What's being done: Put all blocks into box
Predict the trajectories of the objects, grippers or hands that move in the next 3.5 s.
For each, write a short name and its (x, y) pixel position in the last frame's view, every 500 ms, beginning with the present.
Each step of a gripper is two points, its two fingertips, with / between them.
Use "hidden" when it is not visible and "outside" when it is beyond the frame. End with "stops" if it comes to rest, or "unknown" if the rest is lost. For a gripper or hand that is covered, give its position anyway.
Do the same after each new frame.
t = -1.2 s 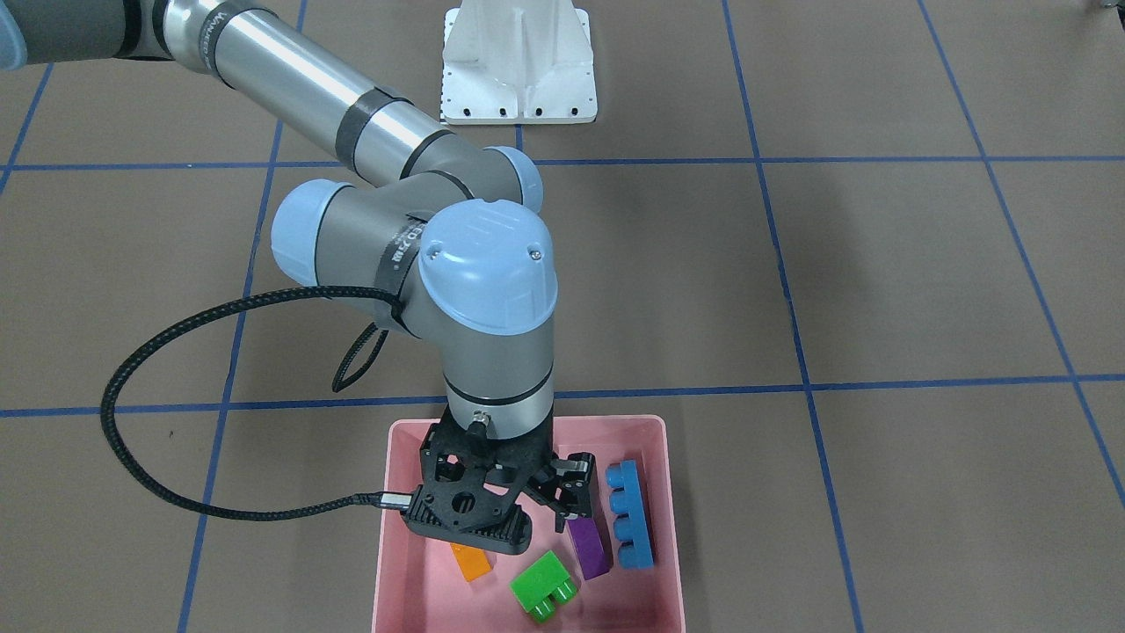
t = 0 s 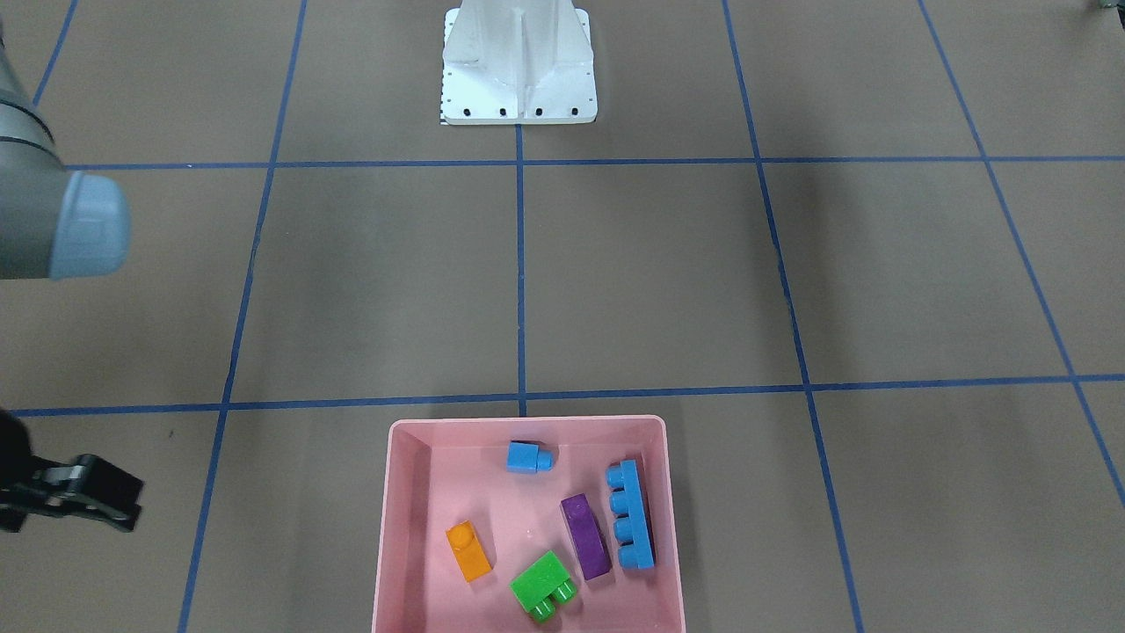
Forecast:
robot's right gripper: (79, 515)/outside outside outside outside outside outside outside outside

